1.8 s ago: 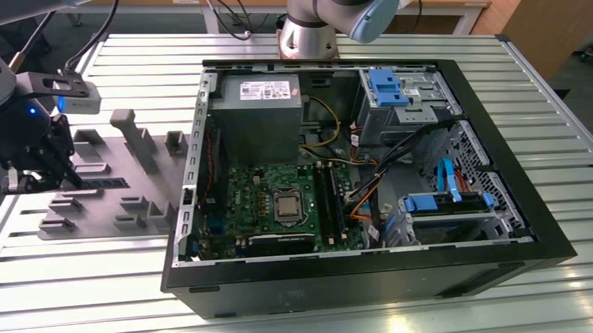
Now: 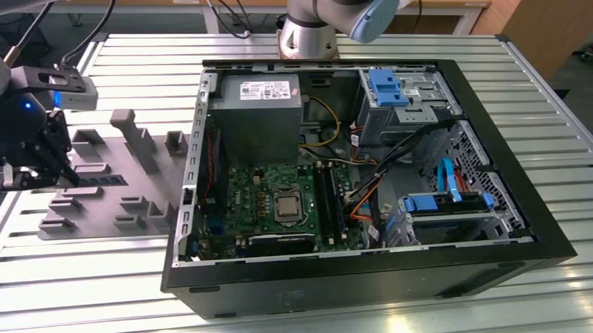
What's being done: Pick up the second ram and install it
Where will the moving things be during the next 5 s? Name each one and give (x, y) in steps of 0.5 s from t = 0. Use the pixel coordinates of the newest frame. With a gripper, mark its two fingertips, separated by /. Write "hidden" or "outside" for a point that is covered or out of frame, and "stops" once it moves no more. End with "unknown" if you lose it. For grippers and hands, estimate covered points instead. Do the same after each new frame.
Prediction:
RAM stick: (77, 181) (76, 181) (76, 180) (76, 179) (75, 179) (74, 177) (71, 174) (69, 170) (66, 168) (64, 166) (62, 164)
gripper: (74, 186)/(73, 188) (73, 185)/(72, 187) (72, 184)/(71, 187) (71, 183)/(70, 186) (71, 183)/(70, 186) (70, 182)/(69, 185) (67, 179)/(66, 181) (63, 175)/(62, 178) (60, 173)/(59, 175) (58, 171)/(57, 173) (56, 169)/(55, 171)

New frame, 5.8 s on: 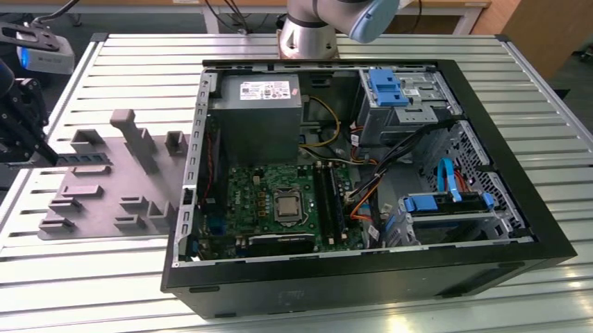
RAM stick: (58, 160) (57, 159) (56, 158) (56, 158) (54, 156) (51, 155) (49, 152) (47, 150) (46, 148) stops
gripper: (52, 165)/(51, 168) (50, 163)/(49, 166) (50, 163)/(49, 166) (50, 163)/(49, 165) (48, 161)/(47, 164) (47, 160)/(45, 162) (45, 158)/(43, 161) (42, 155)/(41, 158) (40, 153)/(39, 156) stops

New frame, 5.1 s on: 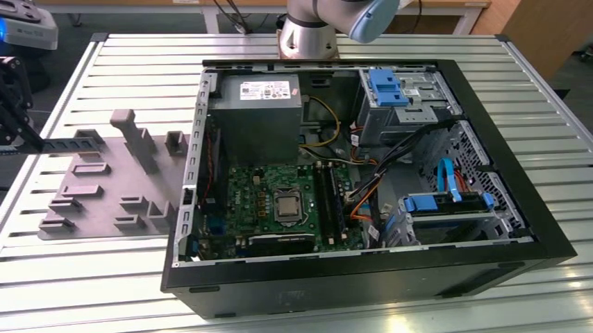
RAM stick: (43, 146) (42, 146) (41, 145) (40, 143) (39, 143) (39, 142) (38, 141) (37, 141) (36, 139) (34, 136) (32, 134)
gripper: (38, 151)/(36, 154) (37, 151)/(36, 153) (36, 150)/(35, 153) (35, 149)/(34, 151) (35, 148)/(34, 151) (34, 147)/(33, 150) (34, 147)/(32, 149) (33, 146)/(32, 149) (32, 144)/(30, 147) (30, 142)/(28, 145) (27, 140)/(26, 142)

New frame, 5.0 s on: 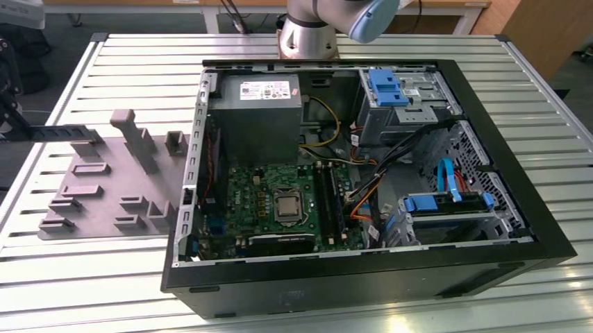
RAM stick: (32, 134) (30, 132) (28, 129) (26, 126) (24, 123) (21, 119) (19, 115) (16, 111) stops
gripper: (27, 140)/(26, 142) (25, 137)/(24, 140) (23, 135)/(22, 138) (22, 133)/(20, 135) (19, 130)/(18, 132) (16, 126)/(15, 129) (13, 122)/(11, 125) (9, 117)/(8, 120) stops

